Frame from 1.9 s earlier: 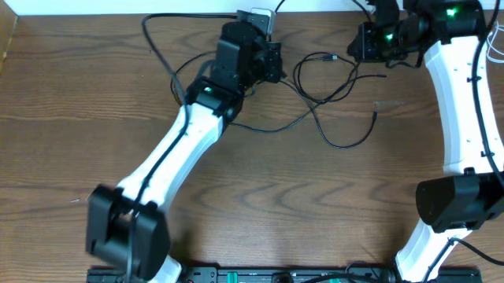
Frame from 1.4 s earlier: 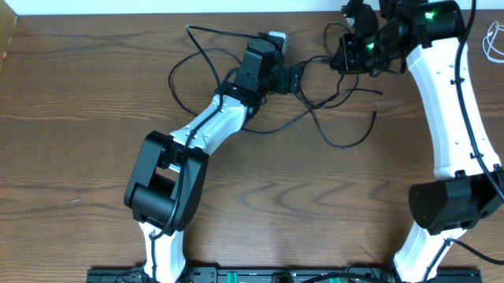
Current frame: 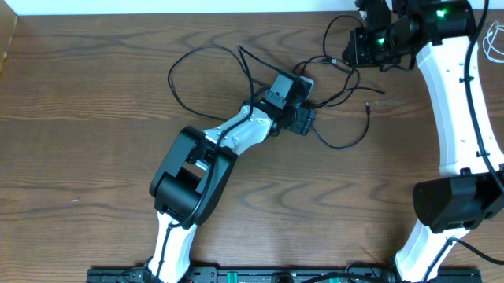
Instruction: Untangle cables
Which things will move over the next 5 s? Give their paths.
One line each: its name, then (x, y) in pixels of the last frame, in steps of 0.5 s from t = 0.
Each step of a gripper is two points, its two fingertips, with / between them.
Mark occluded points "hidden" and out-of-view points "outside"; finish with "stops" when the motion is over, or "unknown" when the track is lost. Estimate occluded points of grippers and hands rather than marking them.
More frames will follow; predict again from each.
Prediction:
black cable: (265, 98) (260, 96) (269, 88) (274, 81) (258, 71) (249, 67) (236, 64) (201, 54) (206, 59) (221, 69) (225, 77)
black USB cable: (335, 71) (337, 67) (331, 68) (323, 68) (308, 63) (304, 63) (313, 69) (349, 77) (370, 71) (387, 61) (398, 85)
robot's left gripper: (291, 110)/(313, 120) (294, 117)/(295, 118) (290, 75)/(291, 75) (274, 55)/(275, 56) (258, 43)/(260, 43) (249, 40)/(250, 41) (227, 37)/(229, 37) (171, 32)/(172, 31) (179, 42)/(180, 42) (203, 60)/(205, 60) (206, 86)/(208, 86)
robot's right gripper: (344, 57)/(344, 57) (374, 52)/(376, 52) (373, 52)/(408, 53) (353, 58)/(384, 56) (325, 72)/(351, 75) (298, 65)/(317, 73) (337, 84)/(337, 84) (442, 85)/(442, 85) outside outside outside

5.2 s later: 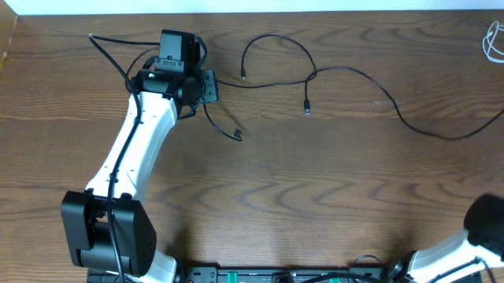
black cable: (224, 79) (227, 81) (227, 81) (229, 82) (240, 89) (244, 90) stops
black USB cable: (400, 105) (397, 112) (397, 113) (397, 113) (397, 113) (397, 113) (397, 113) (397, 113) (394, 111) (397, 106) (424, 96)
robot's left gripper: (206, 88)/(208, 88) (215, 90)/(217, 90) (216, 90)/(217, 90) (221, 92)/(223, 92) (247, 107)/(248, 107) stops
robot's right gripper: outside outside outside (403, 37)/(438, 33) (349, 53)/(377, 45) (339, 58)/(364, 49) (340, 70)/(361, 55) (340, 71)/(358, 55) (344, 60)/(345, 60) (344, 52)/(344, 52) (416, 19)/(416, 19)

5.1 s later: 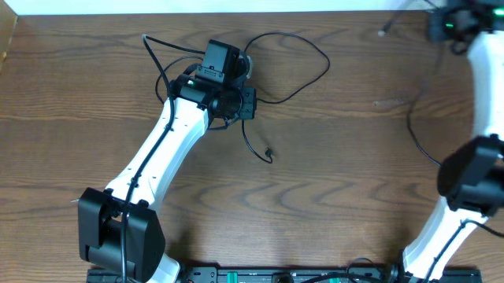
black cable: (244, 89) (244, 87) (244, 87) (244, 87) (250, 88) (275, 94) (287, 116) stops
black USB cable: (429, 94) (476, 147) (475, 144) (474, 153) stops
robot's left gripper: (249, 106)/(250, 106) (250, 102)/(251, 102) (250, 102)/(252, 102) (250, 102)/(251, 102) (256, 104)/(257, 104) (301, 110)/(308, 113) (272, 101)/(303, 110) (210, 91)/(242, 87) (181, 90)/(212, 80) stops
robot's right gripper: (442, 22)/(442, 22) outside outside outside (499, 32)/outside (478, 27)/outside (443, 29)/(473, 41) (374, 37)/(406, 39) (310, 30)/(338, 24) (280, 36)/(302, 31) (264, 56)/(280, 53)

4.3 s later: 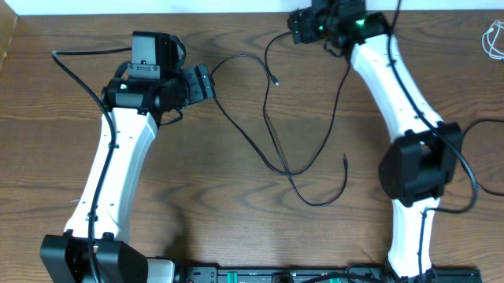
black cable: (287, 116) (287, 116) (287, 116) (288, 116) (288, 117) (285, 121) (282, 124) (279, 130) stops
robot's left gripper: (181, 92)/(212, 82) (181, 94)/(212, 84) (181, 94)/(212, 84) (181, 95)/(212, 85) (181, 96)/(212, 85) (181, 95)/(212, 85) (153, 87)/(184, 73) (140, 90)/(169, 73) stops
robot's right gripper: (289, 24)/(315, 17) (266, 52)/(285, 48) (265, 62)/(278, 59) (268, 69)/(277, 67) (283, 80)/(283, 80) (283, 79)/(283, 79) (259, 132)/(259, 132) (256, 167)/(280, 148) (255, 153)/(280, 131) (251, 169)/(271, 144) (264, 162)/(275, 148)

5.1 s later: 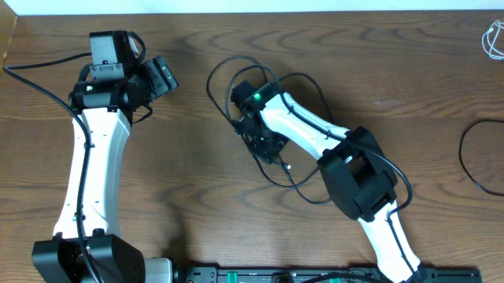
black cable: (279, 130) (278, 130) (277, 130) (276, 130) (287, 110) (339, 90) (472, 94) (492, 151) (492, 140) (490, 133) (490, 132)
robot's right gripper: (268, 161)/(278, 149) (281, 151)/(290, 143) (254, 174)/(267, 156) (262, 165)/(270, 154) (282, 142)/(282, 142) (333, 87)/(333, 87) outside outside outside outside (403, 52)/(446, 46)

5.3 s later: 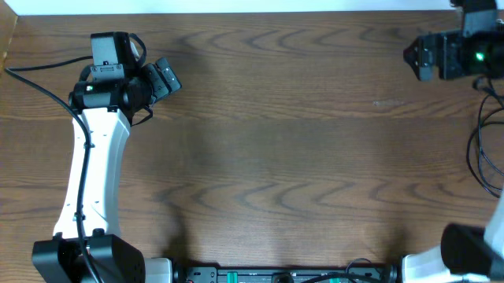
robot's left gripper: (138, 97)/(173, 77) (138, 97)/(173, 77) (138, 97)/(173, 77) (138, 97)/(173, 77) (138, 97)/(173, 77) (138, 97)/(173, 77) (138, 97)/(173, 77) (138, 97)/(173, 77) (133, 89)/(169, 71) (129, 121)/(169, 112) (127, 152)/(168, 144)
robot's right gripper: (406, 54)/(455, 47) (411, 63)/(462, 60) (400, 67)/(451, 56) (380, 113)/(431, 95) (366, 154)/(413, 139) (363, 163)/(407, 150) stops

